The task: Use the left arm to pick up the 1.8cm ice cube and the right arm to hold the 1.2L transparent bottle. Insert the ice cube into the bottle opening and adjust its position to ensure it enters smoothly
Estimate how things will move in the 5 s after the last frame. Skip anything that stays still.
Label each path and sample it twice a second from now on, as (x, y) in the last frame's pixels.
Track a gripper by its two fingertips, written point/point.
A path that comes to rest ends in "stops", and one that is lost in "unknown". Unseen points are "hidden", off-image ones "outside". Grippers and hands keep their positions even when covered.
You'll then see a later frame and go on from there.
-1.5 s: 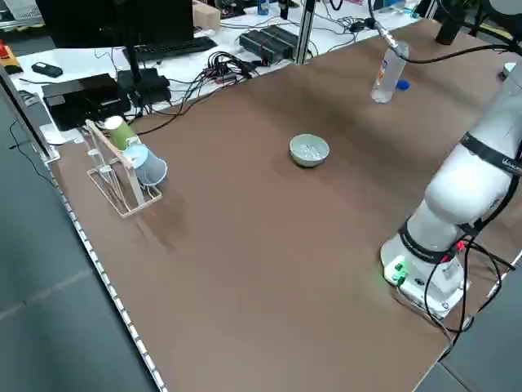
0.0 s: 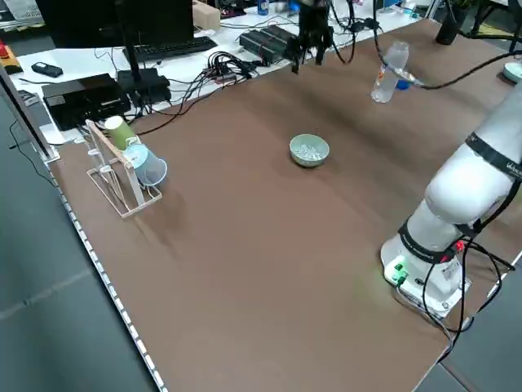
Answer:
left black gripper: (295, 73)/(319, 64) (299, 102)/(321, 93) (303, 131)/(324, 122) (302, 138)/(323, 129) (301, 145)/(322, 136) (301, 151)/(321, 142) (303, 154)/(319, 146) (305, 156)/(318, 150) (307, 156)/(315, 152) (308, 156)/(313, 152) (307, 152)/(312, 147)
right black gripper: outside outside outside outside outside (413, 46)/(428, 48) (407, 53)/(422, 58) (401, 61)/(416, 68) (393, 68)/(408, 77) (388, 71)/(404, 82) (386, 72)/(402, 82)

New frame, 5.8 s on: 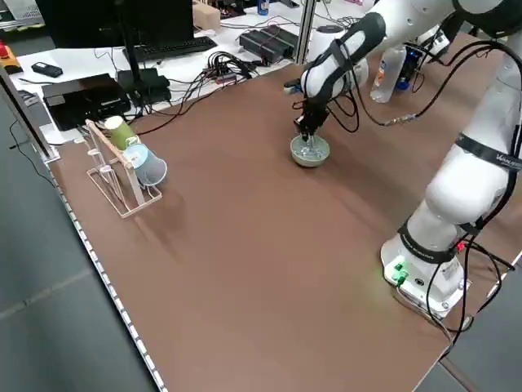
small clear ice cube: (308, 137) (323, 106) (338, 76) (354, 45) (383, 30) (393, 28) (397, 28) (399, 30) (399, 34) (400, 37) (400, 40)
left black gripper: (305, 140)/(310, 136) (321, 109)/(325, 105) (337, 78)/(341, 74) (352, 47)/(356, 43) (382, 32)/(386, 28) (391, 30)/(395, 27) (395, 30)/(399, 26) (397, 31)/(401, 28) (397, 35)/(401, 33) (398, 38)/(402, 35) (399, 41)/(403, 38)

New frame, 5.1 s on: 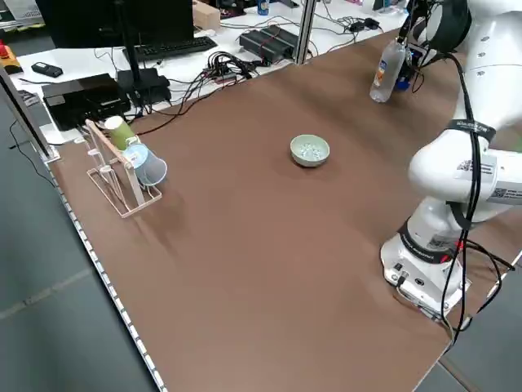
left black gripper: (399, 42)/(403, 38) (398, 42)/(402, 39) (395, 42)/(405, 38) (388, 41)/(403, 35) (368, 31)/(385, 24) (348, 22)/(367, 14) (325, 18)/(348, 15) (306, 16)/(333, 18) outside outside (286, 14)/(312, 7)
right black gripper: (385, 73)/(397, 80) (385, 73)/(397, 80) (384, 72)/(399, 81) (385, 69)/(402, 80) (391, 60)/(407, 71) (397, 51)/(413, 61) (407, 36)/(425, 42) (417, 22)/(435, 24) outside outside outside

